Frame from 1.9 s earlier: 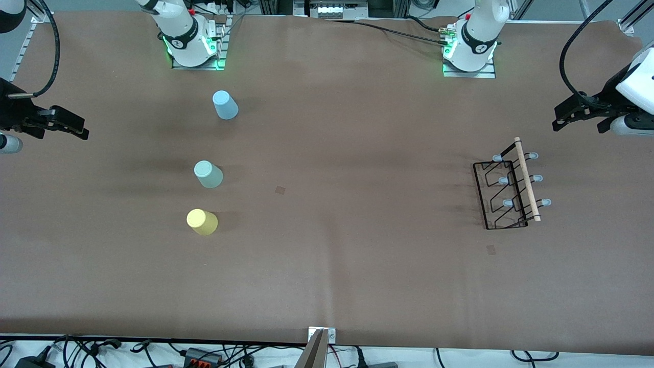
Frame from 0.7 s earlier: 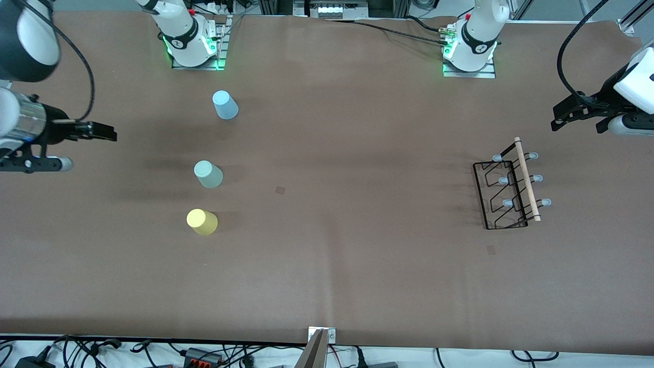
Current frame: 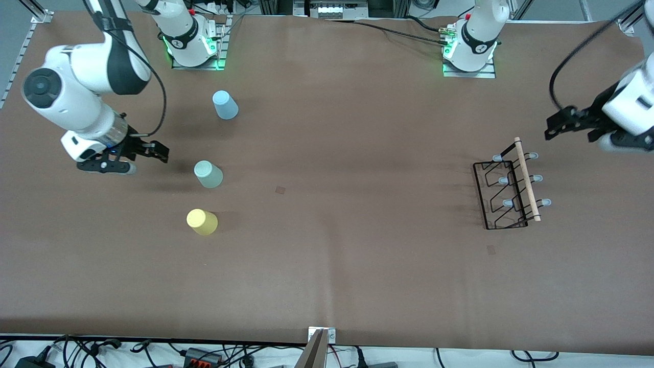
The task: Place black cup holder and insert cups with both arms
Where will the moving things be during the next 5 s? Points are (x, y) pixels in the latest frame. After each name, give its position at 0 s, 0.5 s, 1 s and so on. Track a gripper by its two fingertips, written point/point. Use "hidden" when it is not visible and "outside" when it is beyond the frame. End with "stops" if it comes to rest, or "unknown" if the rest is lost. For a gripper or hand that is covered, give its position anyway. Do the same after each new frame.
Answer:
black wire cup holder with wooden handle: (508, 188) (508, 188) (508, 188) (508, 188) (508, 188) (510, 188) (514, 189) (514, 188) (456, 177) (400, 173) (365, 176)
robot's left gripper: (548, 136)/(587, 138) (524, 164)/(556, 164) (517, 187)/(547, 186) (517, 185)/(539, 185) (518, 178)/(533, 178) (518, 177)/(529, 177) (521, 177)/(526, 177) (531, 177)/(536, 177) (474, 166)/(480, 167) (398, 157)/(404, 157) (359, 161)/(364, 161)
robot's right gripper: (134, 158)/(164, 160) (157, 169)/(185, 170) (177, 174)/(204, 174) (184, 173)/(211, 173) (187, 171)/(214, 171) (190, 170)/(217, 170) (192, 173)/(219, 173) stops

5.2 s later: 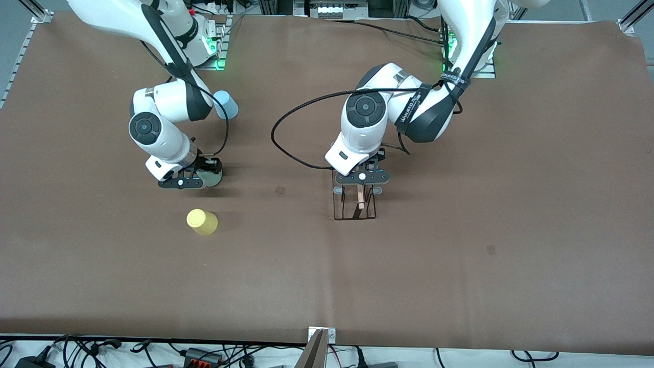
pale green cup: (208, 173) (193, 158) (177, 143) (212, 140) (272, 140) (308, 141) (327, 139) (332, 142) (333, 147) (332, 153) (332, 154)
robot's left gripper: (355, 164)/(360, 164) (351, 163)/(356, 163) (352, 172)/(371, 172) (414, 186)/(451, 181) (493, 192)/(532, 190) (542, 185)/(583, 187) (548, 177)/(589, 178) (543, 144)/(582, 145) (549, 138)/(589, 139) (559, 140)/(601, 142) (559, 140)/(601, 142)
robot's right gripper: (197, 171)/(215, 172) (179, 156)/(199, 156) (161, 139)/(184, 139) (190, 137)/(212, 138) (264, 132)/(286, 137) (306, 133)/(326, 140) (318, 132)/(338, 138) (323, 135)/(342, 141) (319, 137)/(345, 145) (270, 152)/(301, 159) (185, 184)/(216, 184)

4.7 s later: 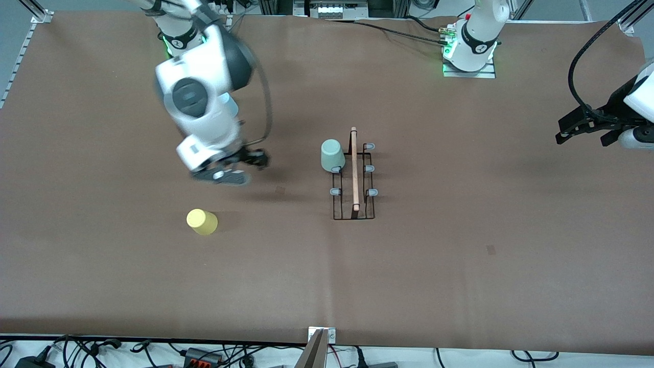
yellow cup: (202, 222) (202, 222) (202, 222) (202, 222) (203, 222) (204, 217) (225, 206) (291, 190) (326, 185) (329, 190) (333, 194)
robot's right gripper: (228, 165)/(259, 168) (170, 195)/(200, 193) (177, 211)/(206, 207) (185, 219)/(213, 215) (186, 221)/(214, 217) (188, 222)/(208, 218) (203, 196)/(225, 197) (290, 171)/(312, 176) (317, 181)/(339, 185) (325, 184)/(345, 187) (319, 186)/(344, 190)

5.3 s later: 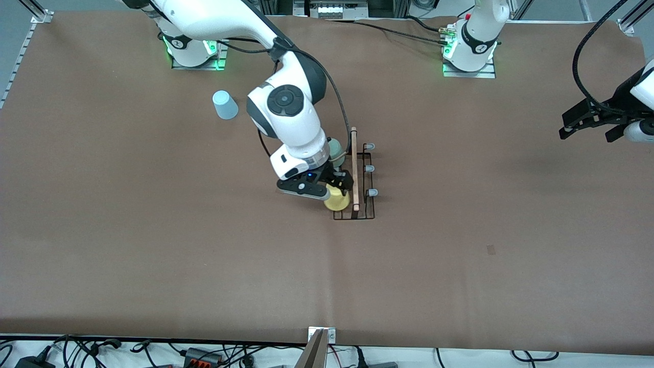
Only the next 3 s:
robot's right gripper: (314, 188)/(343, 193) (205, 189)/(238, 198) (66, 168)/(102, 179) outside/(35, 142) (13, 128)/(55, 135) stops

